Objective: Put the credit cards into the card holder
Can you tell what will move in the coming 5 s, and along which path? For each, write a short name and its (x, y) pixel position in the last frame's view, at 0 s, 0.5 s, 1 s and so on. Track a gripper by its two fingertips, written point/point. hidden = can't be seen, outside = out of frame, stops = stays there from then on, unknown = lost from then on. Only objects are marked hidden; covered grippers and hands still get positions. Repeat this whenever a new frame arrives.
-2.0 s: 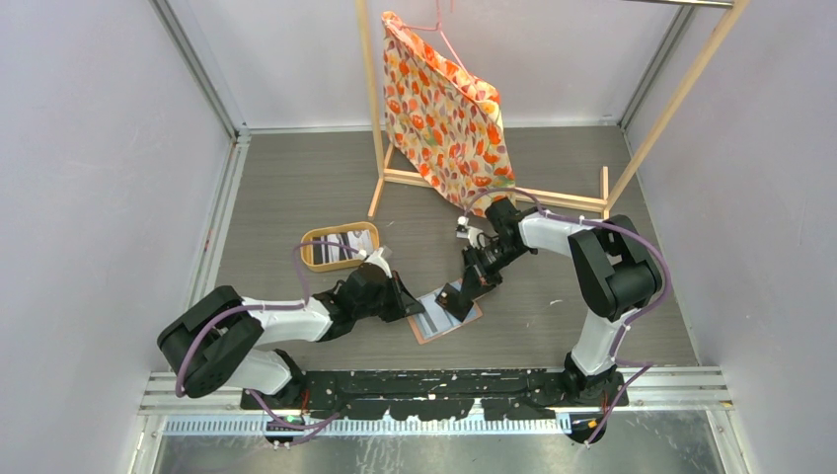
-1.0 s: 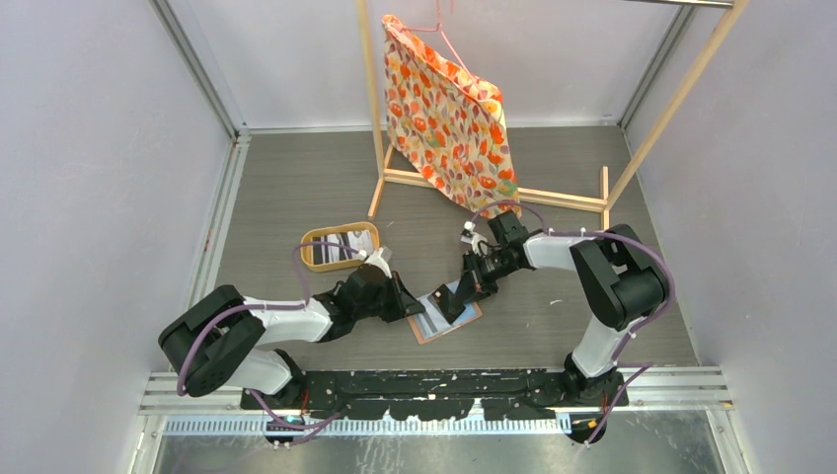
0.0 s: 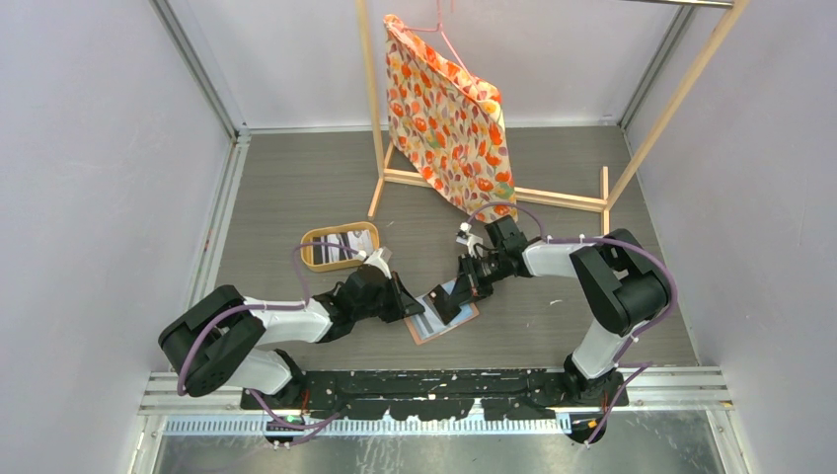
robot's left gripper: (423, 308)/(423, 308) (423, 308)/(423, 308) (423, 308)/(423, 308) (423, 308)/(423, 308) (424, 307)/(426, 307) (432, 305)/(433, 304) (433, 305)/(433, 305) (432, 306)/(433, 305) (426, 302)/(431, 300) (405, 323)/(416, 318) (409, 327)/(417, 323)

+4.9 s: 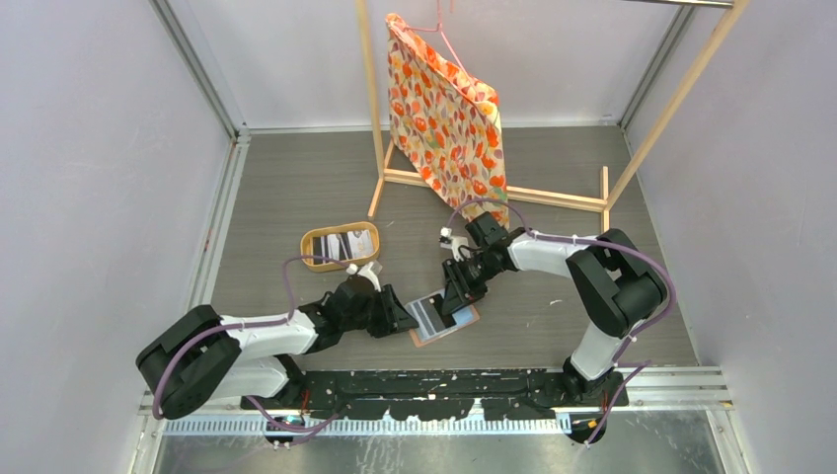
robot's left gripper: (409, 326)/(417, 323) (411, 326)/(418, 323) (411, 326)/(419, 323) (413, 325)/(421, 322) (414, 325)/(422, 322) (416, 325)/(423, 322) (416, 324)/(423, 322) (416, 324)/(424, 322) (415, 324)/(423, 321) (410, 306)/(419, 305) (374, 273)/(405, 279)
robot's right gripper: (444, 312)/(450, 311) (441, 313)/(447, 311) (446, 305)/(452, 304) (440, 311)/(446, 310) (442, 308)/(448, 306) (442, 306)/(450, 304) (438, 308)/(444, 307) (436, 309)/(443, 308) (439, 305)/(445, 301) (456, 313)/(458, 306) (482, 309)/(481, 297)

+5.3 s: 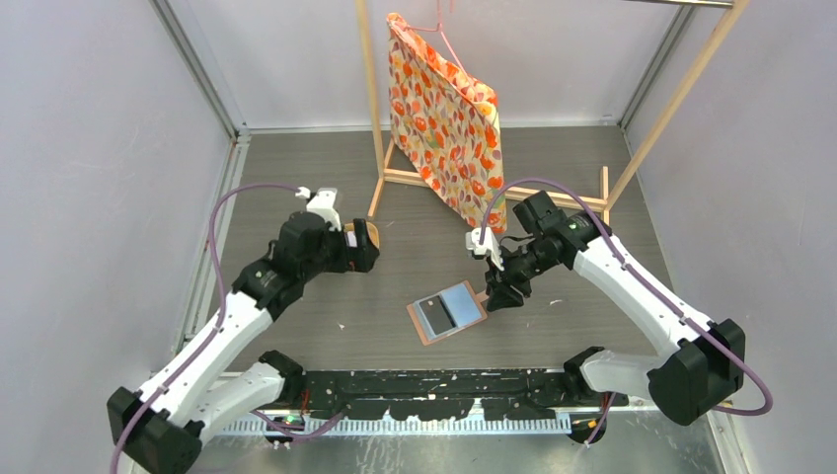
yellow oval tray of cards: (340, 246) (340, 246) (340, 246) (340, 246) (340, 246) (342, 246) (345, 246) (345, 246) (345, 246) (353, 244) (360, 241)
black credit card: hidden hidden (324, 249) (324, 249) (324, 249) (328, 248) (332, 248) (333, 247) (333, 247) (341, 246) (348, 244)
robot's left gripper: (340, 248)/(377, 251) (340, 250)/(361, 242) (337, 245)/(358, 239) (332, 243)/(361, 235) (319, 255)/(349, 247) (328, 255)/(355, 247) (347, 245)/(370, 235) (328, 247)/(359, 236) (336, 254)/(363, 243) (355, 247)/(372, 236) (365, 241)/(375, 230)

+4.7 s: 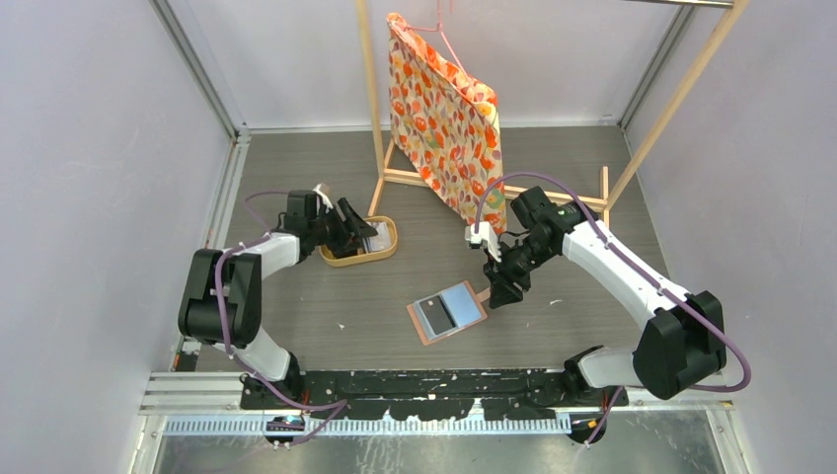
robot's left gripper: (362, 244)/(376, 232) (369, 236)/(379, 225) (375, 239)/(383, 228) (369, 238)/(375, 228) (365, 234)/(370, 225) (362, 238)/(367, 230) (356, 237)/(359, 231) (354, 238)/(356, 236) (348, 237)/(349, 236) (343, 240)/(344, 239) (342, 245)/(342, 244)

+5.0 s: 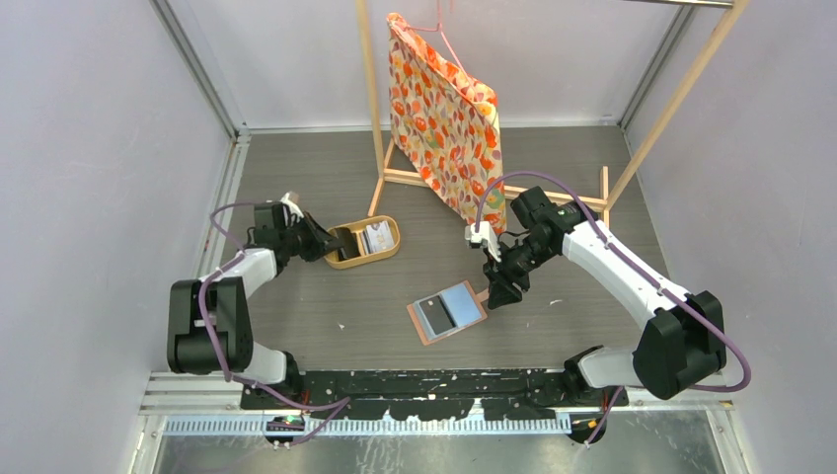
robot's left gripper: (341, 244)/(342, 243) (344, 249)/(345, 249) (346, 250)/(348, 247) (350, 241)/(353, 238) (352, 242)/(356, 236) (353, 242)/(357, 235) (352, 236)/(354, 232) (351, 237)/(351, 237) (350, 243)/(351, 242) (351, 244)/(356, 236) (356, 243)/(360, 236)

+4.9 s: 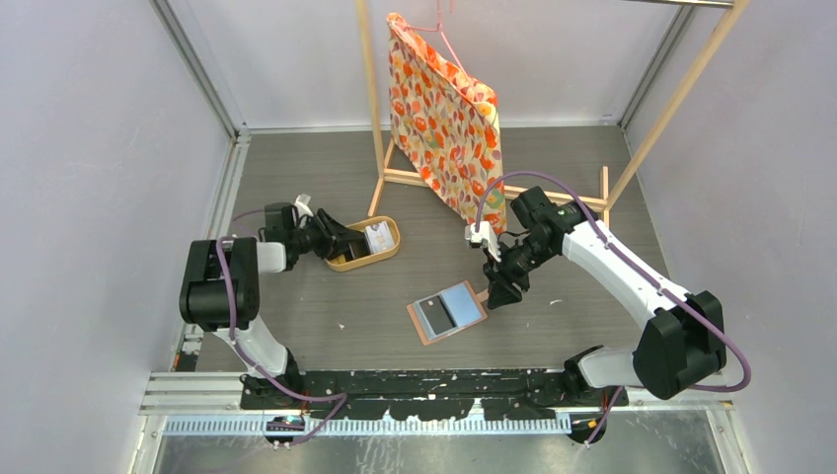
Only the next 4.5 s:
black credit card: (357, 244) (358, 243) (357, 242) (363, 239) (413, 277) (450, 309) (459, 313) (459, 314) (457, 309) (461, 296)
robot's left gripper: (356, 243)/(361, 236) (350, 238)/(354, 231) (350, 238)/(351, 237) (347, 234)/(348, 233) (419, 270)/(419, 270) (449, 310)/(449, 311) (456, 307)/(456, 307) (456, 307)/(456, 308) (454, 301)/(454, 302) (455, 288)/(455, 289)
robot's right gripper: (489, 305)/(489, 293) (489, 305)/(489, 293) (489, 305)/(489, 293) (488, 305)/(488, 293) (480, 308)/(478, 295) (477, 305)/(474, 287) (468, 306)/(466, 296) stops

